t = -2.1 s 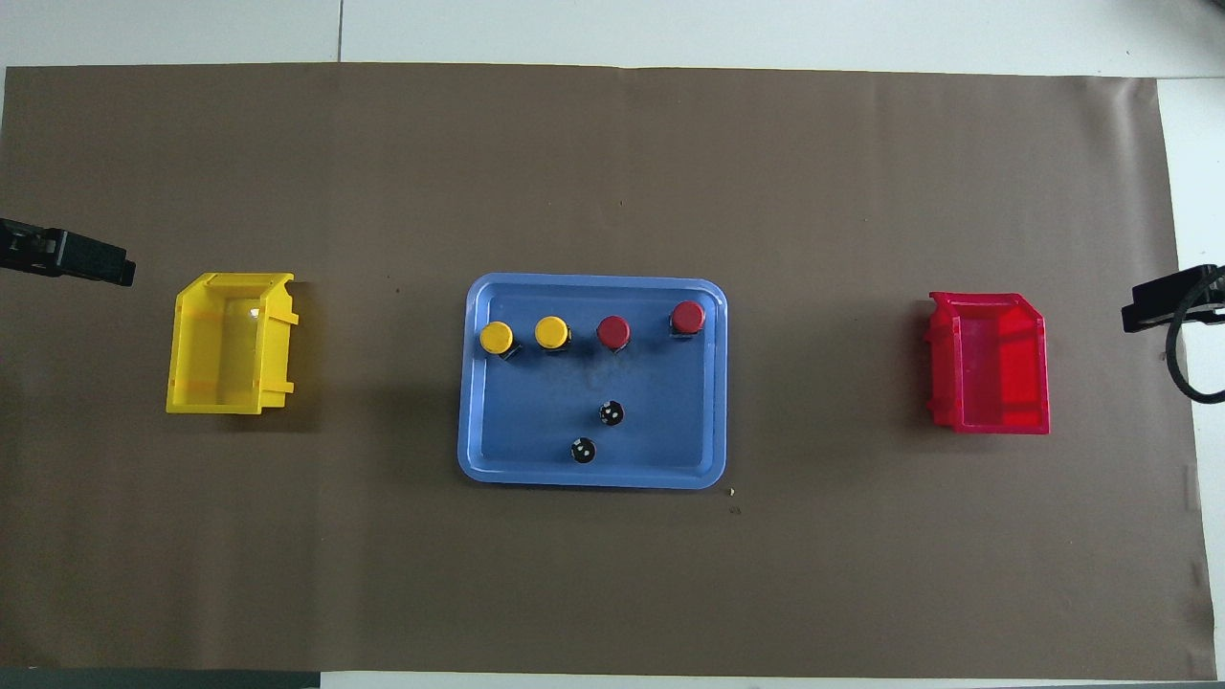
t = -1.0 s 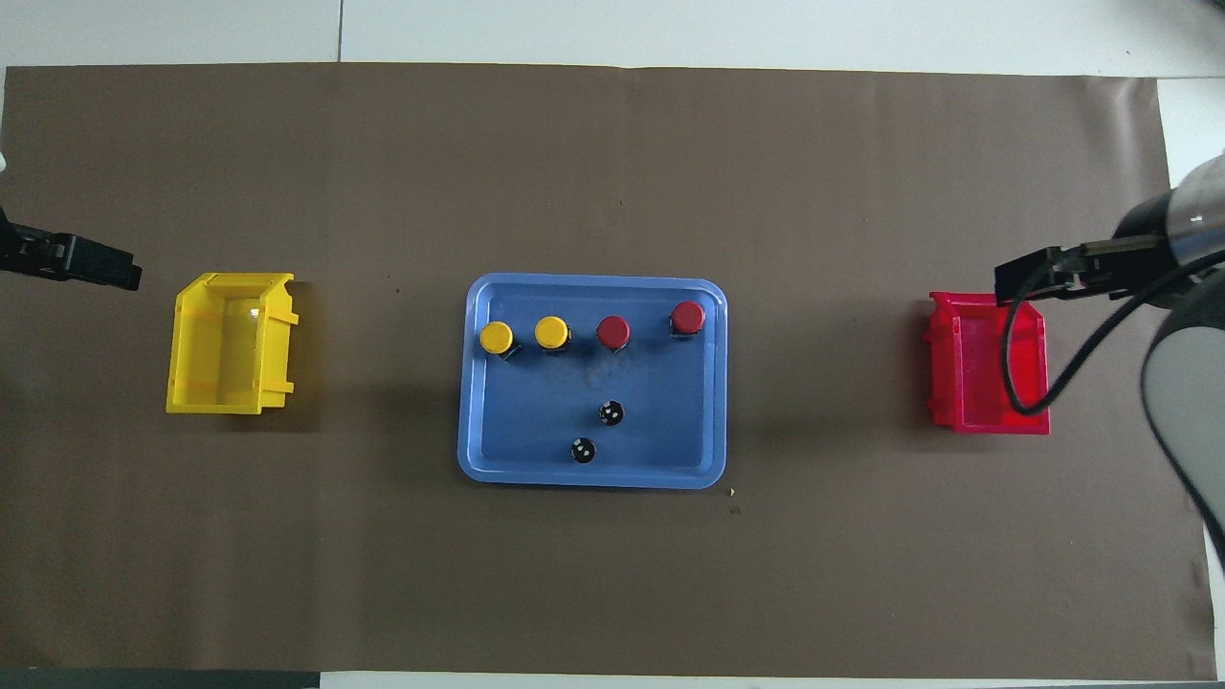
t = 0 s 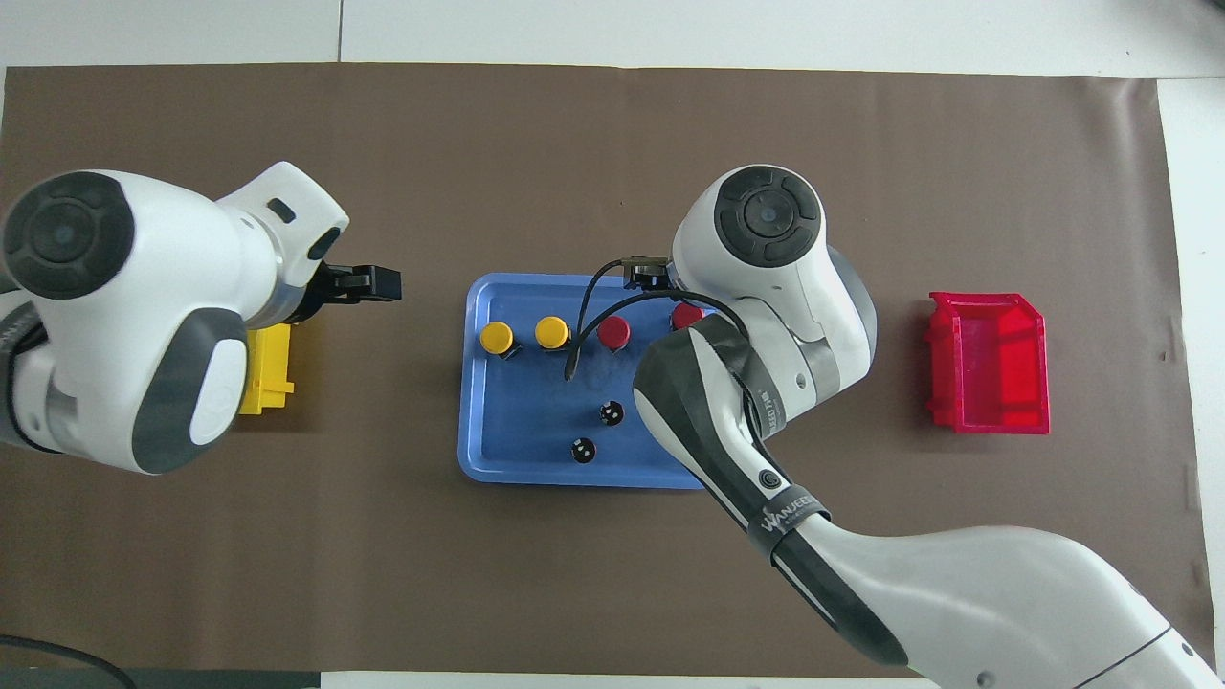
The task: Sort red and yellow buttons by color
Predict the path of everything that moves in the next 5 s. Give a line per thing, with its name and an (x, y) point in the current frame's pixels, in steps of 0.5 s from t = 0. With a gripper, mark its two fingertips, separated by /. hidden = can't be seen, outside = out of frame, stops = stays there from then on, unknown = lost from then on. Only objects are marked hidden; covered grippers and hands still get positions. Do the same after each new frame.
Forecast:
yellow button: (498, 339) (498, 339) (498, 339) (498, 339) (495, 337) (471, 322) (349, 288) (284, 286) (236, 302) (210, 327) (199, 345)
red button: (687, 318) hidden hidden hidden (1012, 340) (993, 374) (992, 385) stops
robot's left gripper: (374, 288)/(292, 291) (509, 313)/(436, 319) (527, 330)/(457, 335) (515, 334)/(467, 338) (508, 331)/(478, 335) (479, 305)/(445, 310) (357, 272)/(321, 274) (291, 265)/(254, 265) (219, 283)/(183, 290) (202, 312)/(169, 328) (202, 325)/(171, 345)
robot's right gripper: (721, 286)/(651, 282) (716, 317)/(659, 315) (712, 304)/(681, 303) (989, 278)/(951, 282) (1041, 329)/(1008, 333) (1019, 363)/(988, 370) (1015, 376)/(985, 382) (1027, 374)/(982, 384) (941, 303)/(885, 309) (656, 303)/(603, 300) (627, 319)/(580, 318)

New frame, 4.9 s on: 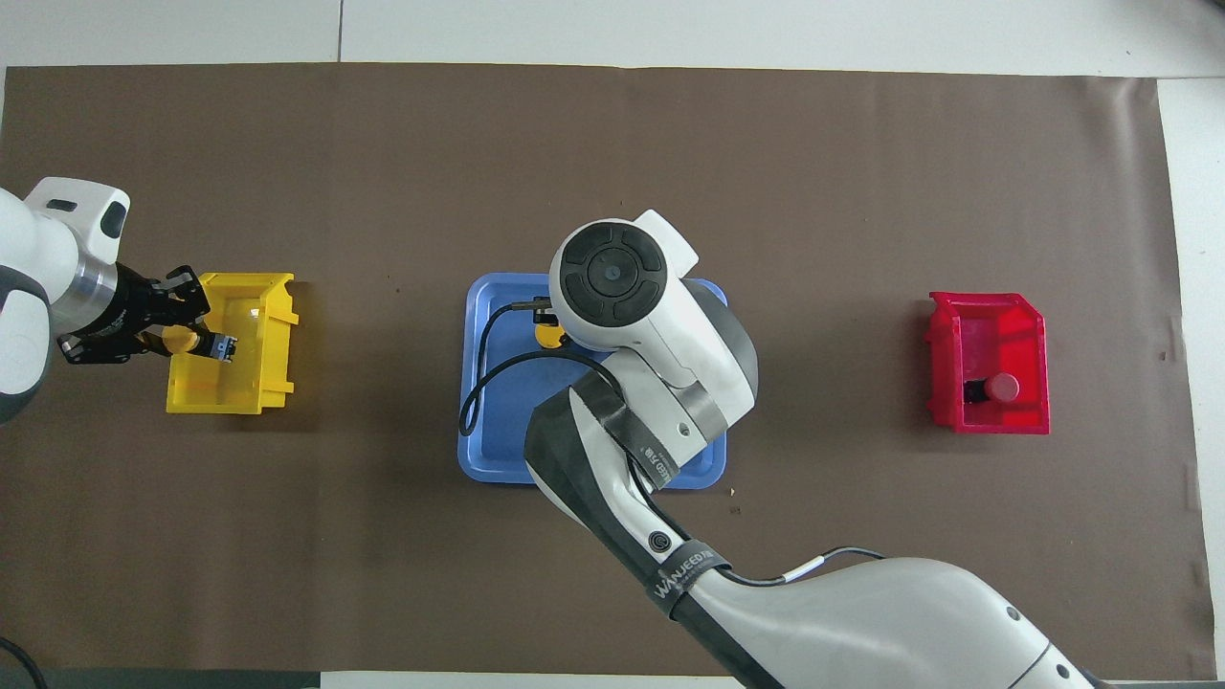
yellow button: (197, 343) (208, 355) (221, 367) (224, 367) (226, 367) (226, 367) hidden (226, 367) stops
yellow button: (553, 333) (553, 333) (553, 333) (553, 333) (553, 333) (553, 333) (553, 333) (553, 333) (553, 333) (553, 333) (458, 299)
red button: hidden hidden hidden hidden (1007, 269) (1005, 302) (993, 324) (988, 331) stops
robot's left gripper: (199, 326)/(168, 345) (210, 338)/(182, 359) (227, 352)/(201, 373) (229, 354)/(202, 374) (231, 350)/(192, 378) (206, 287)/(135, 331) (407, 293)/(330, 307) (564, 300)/(497, 295) (579, 317)/(515, 310) (566, 327)/(535, 324) (468, 282)/(433, 283)
robot's right gripper: (625, 317)/(577, 316) (635, 319)/(588, 319) (631, 325)/(601, 325) (796, 255)/(759, 258) (1039, 251)/(1004, 259) (1040, 293)/(1008, 302) (1014, 313)/(983, 322) (1017, 319)/(971, 332) (1126, 285)/(1042, 304) outside/(1125, 334) outside/(1140, 322)

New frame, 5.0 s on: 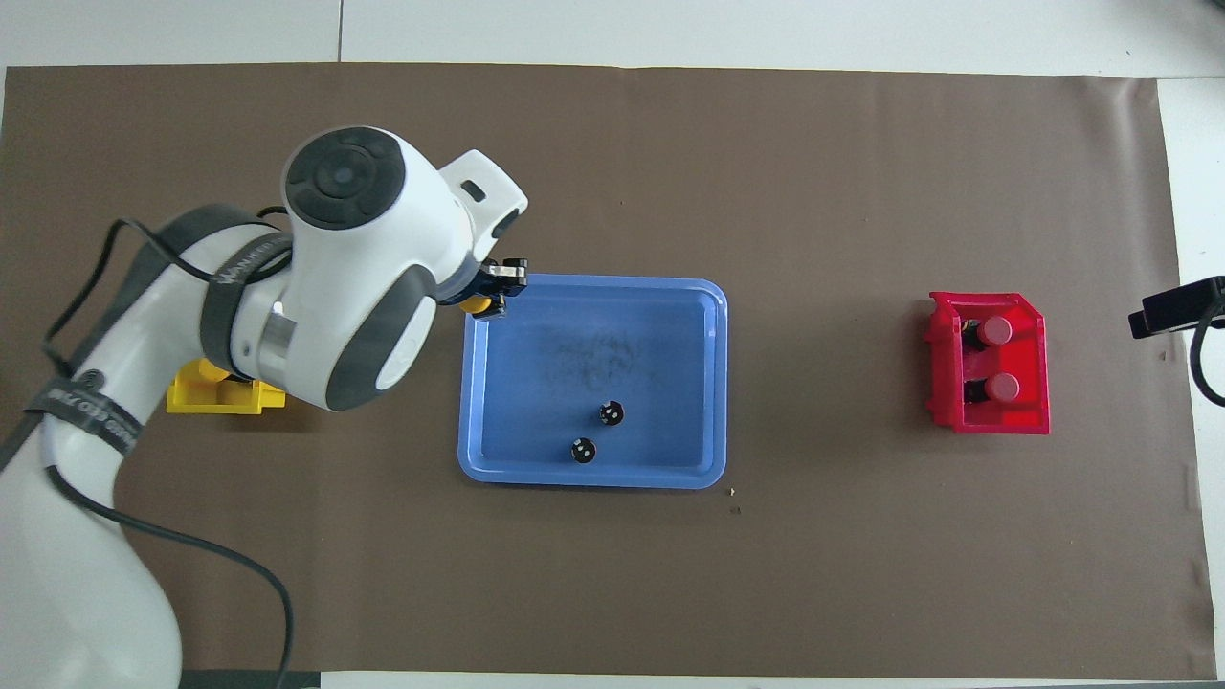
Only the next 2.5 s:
yellow button: (480, 302) (232, 268) (211, 297) (225, 309) stops
robot's left gripper: (493, 290)/(459, 290) (202, 254)/(165, 253) (210, 288)/(177, 284) (232, 303)/(201, 298) (243, 307)/(206, 300) (211, 274)/(134, 261)

